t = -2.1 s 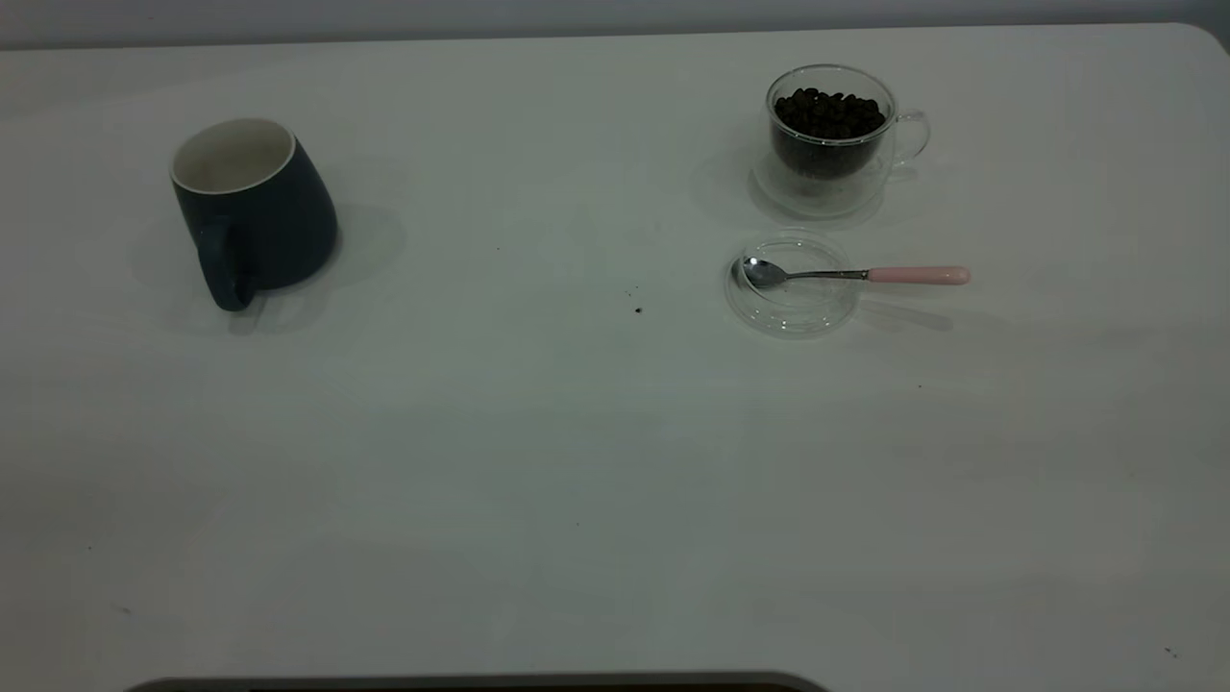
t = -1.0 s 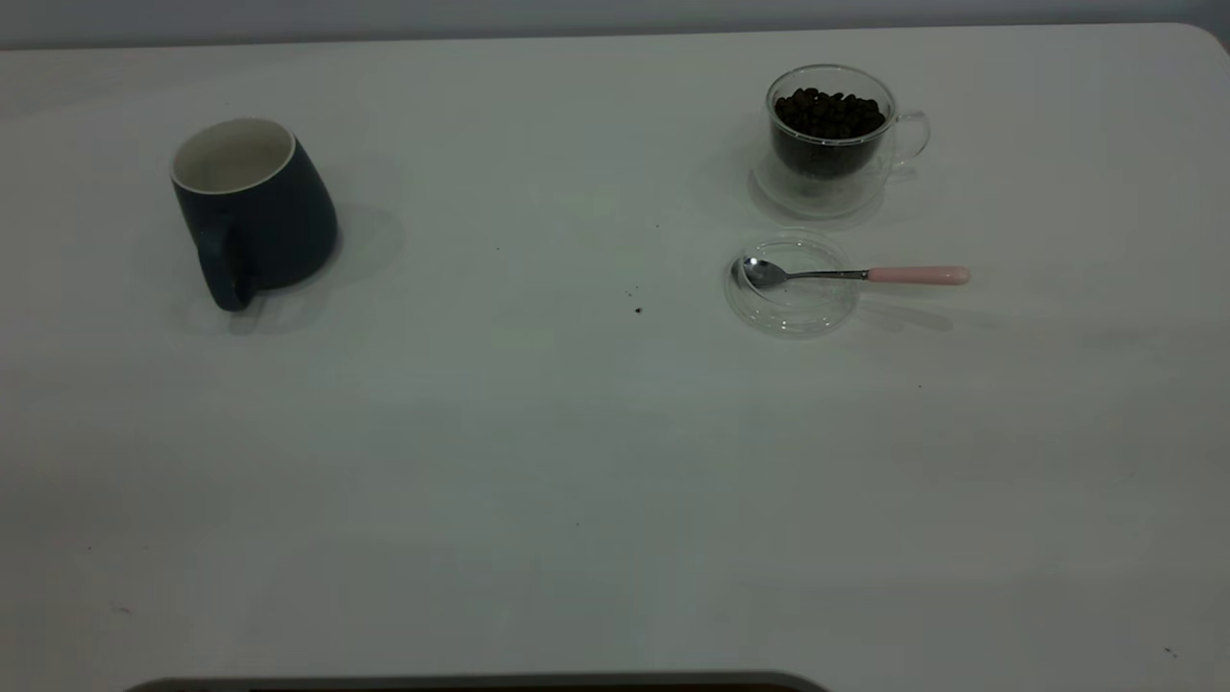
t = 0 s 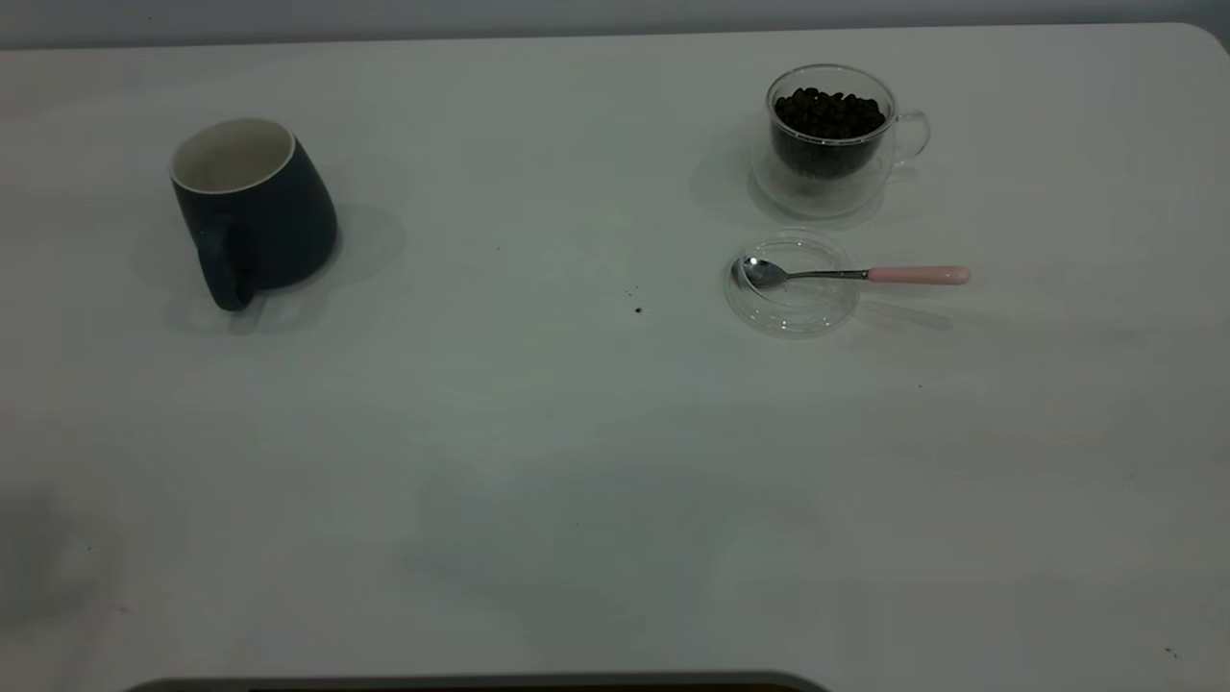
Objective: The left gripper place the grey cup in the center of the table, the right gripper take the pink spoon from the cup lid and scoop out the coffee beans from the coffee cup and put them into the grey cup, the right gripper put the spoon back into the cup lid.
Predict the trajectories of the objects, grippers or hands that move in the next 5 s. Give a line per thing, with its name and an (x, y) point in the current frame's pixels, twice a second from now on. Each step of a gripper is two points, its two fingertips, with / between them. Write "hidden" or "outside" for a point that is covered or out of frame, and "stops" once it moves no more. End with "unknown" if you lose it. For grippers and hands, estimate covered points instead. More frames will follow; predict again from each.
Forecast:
dark grey mug: (254, 210) (254, 209) (254, 208) (254, 208) (314, 195) (378, 183) (456, 180) (546, 185) (571, 186) stops
robot's left gripper: outside outside outside/(12, 45) (47, 89)/(65, 152) (127, 162)/(137, 221) (228, 146)/(235, 208) (439, 130)/(437, 198) (430, 114)/(437, 182) outside outside outside

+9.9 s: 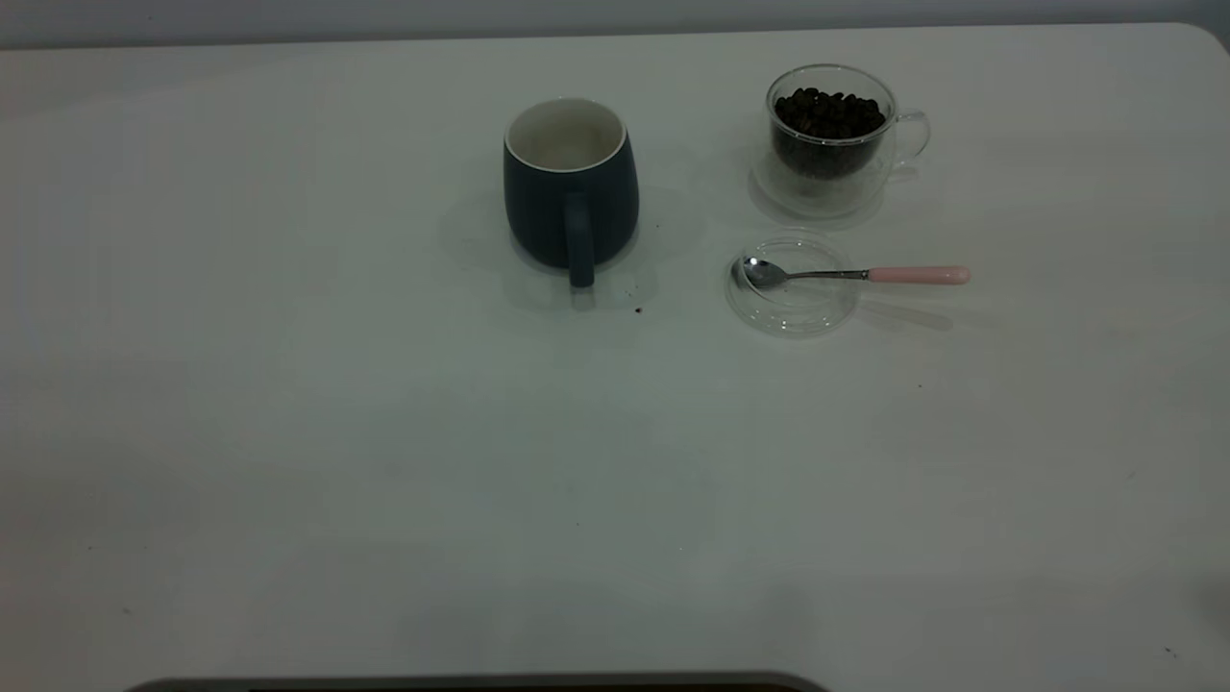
pink-handled spoon: (853, 275) (853, 275) (853, 275) (853, 275) (853, 275) (853, 275) (853, 275) (853, 275) (852, 276) (850, 276) (867, 198)
robot's right gripper: outside outside (1094, 131)/(1177, 181) (1025, 206)/(1078, 268) (981, 261)/(1026, 320) (964, 245)/(1005, 301) (909, 240)/(951, 292) (881, 249)/(921, 303) (876, 231)/(908, 280) (887, 262)/(894, 271) (935, 215)/(941, 222)

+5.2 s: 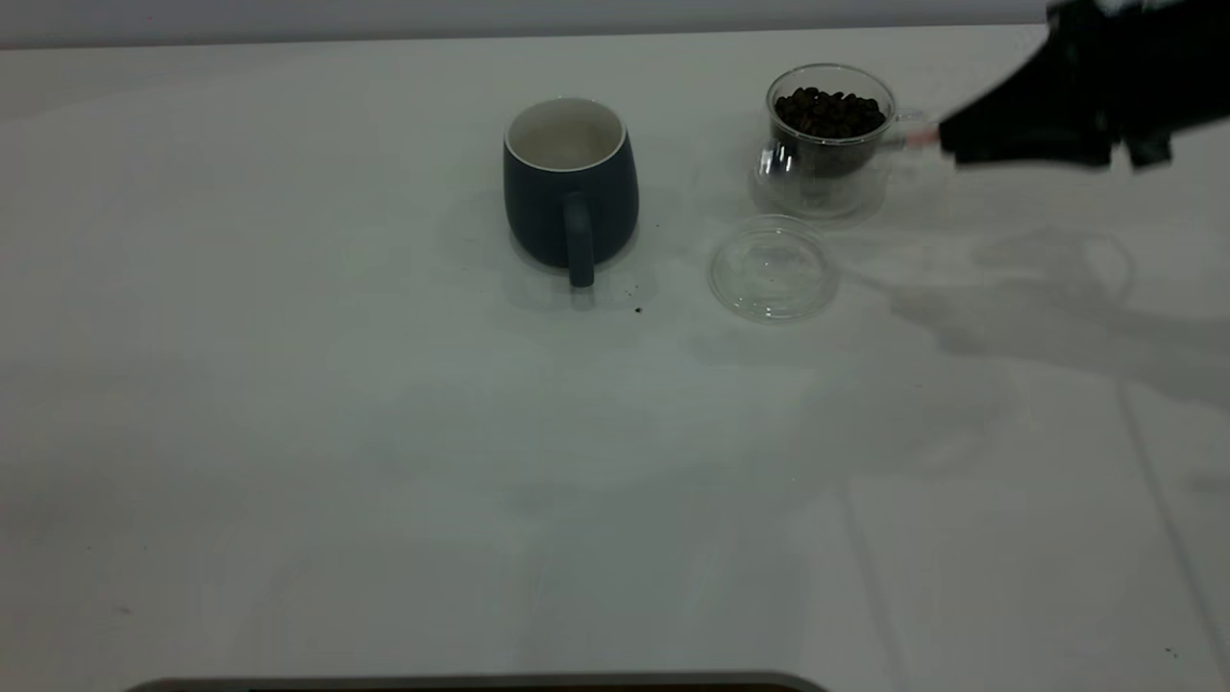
pink-handled spoon: (878, 146) (924, 26) (932, 46) (921, 85) (932, 94) (952, 85) (931, 85) (915, 87) (907, 90) (906, 97) (905, 103)
robot's right gripper: (950, 150)/(957, 158) (989, 19)/(998, 24) (994, 40)/(1002, 42) (981, 89)/(989, 92) (983, 97)/(991, 103) (1017, 74)/(1024, 83) (994, 77)/(1001, 85) (962, 96)/(969, 105) (972, 79)/(977, 90) (972, 87)/(978, 99) (965, 94)/(970, 107)

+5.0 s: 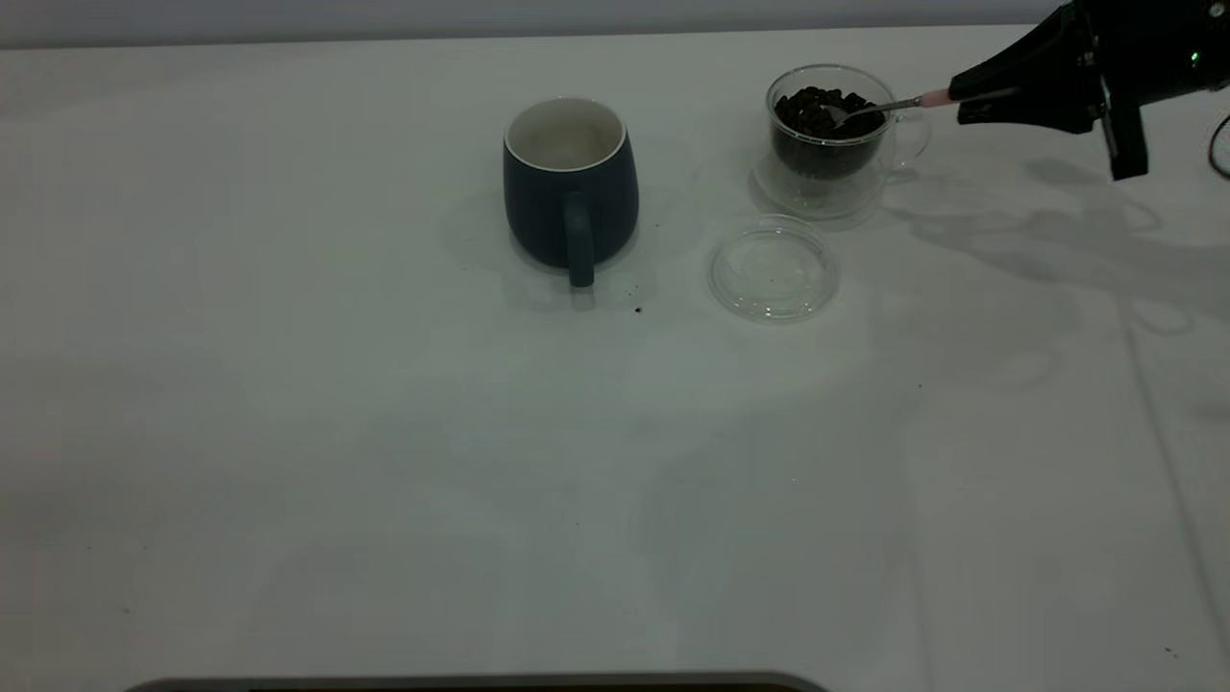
pink-handled spoon: (905, 104) (925, 93) (941, 85) (898, 77) (803, 75) (744, 73) (695, 71) (675, 80) (762, 117) (869, 166) (879, 217)
robot's right gripper: (962, 95)/(967, 108) (959, 80)/(962, 94) (1011, 83)/(1012, 98) (980, 78)/(982, 92) (873, 72)/(876, 86) (760, 79)/(763, 94) (737, 69)/(740, 83) (744, 94)/(748, 101) (774, 45)/(777, 53) (969, 158)/(974, 170) (951, 215)/(955, 227)

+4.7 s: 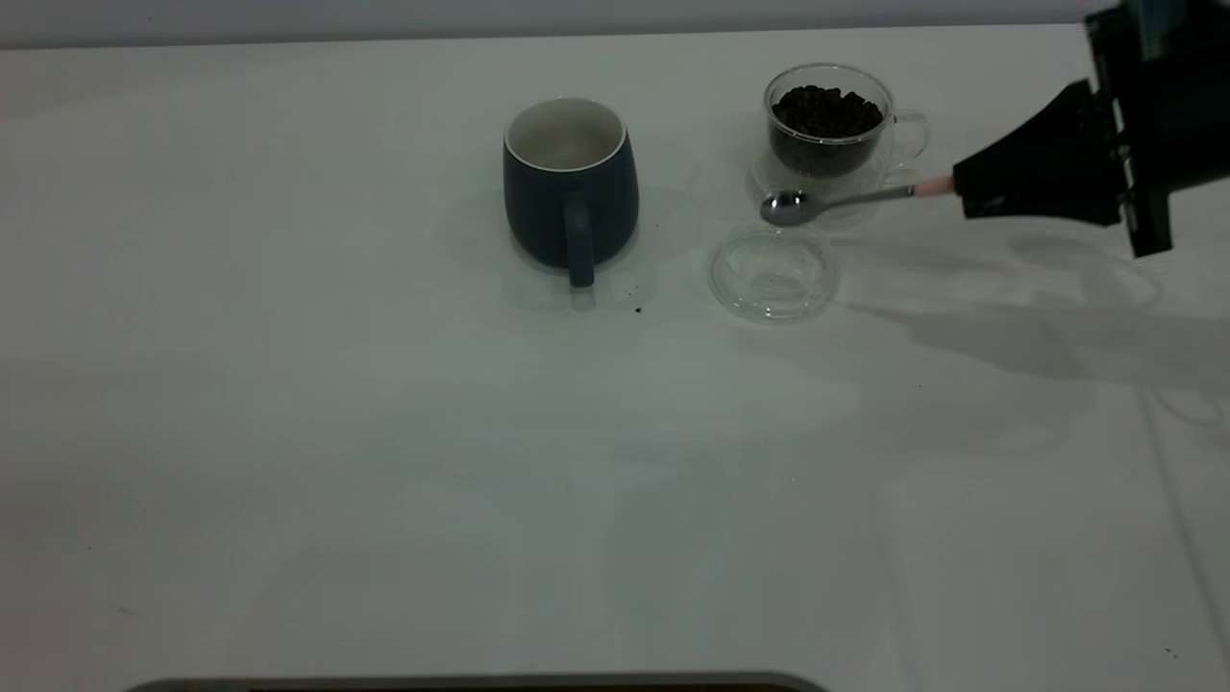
pink-handled spoon: (886, 194) (873, 234) (836, 255) (816, 253) (806, 252) stops
robot's right gripper: (966, 186)/(971, 199) (941, 226)/(946, 238) (896, 257)/(900, 268) (862, 262)/(865, 272) (855, 236)/(873, 287) (931, 218)/(978, 271) (1171, 114)/outside outside outside outside outside

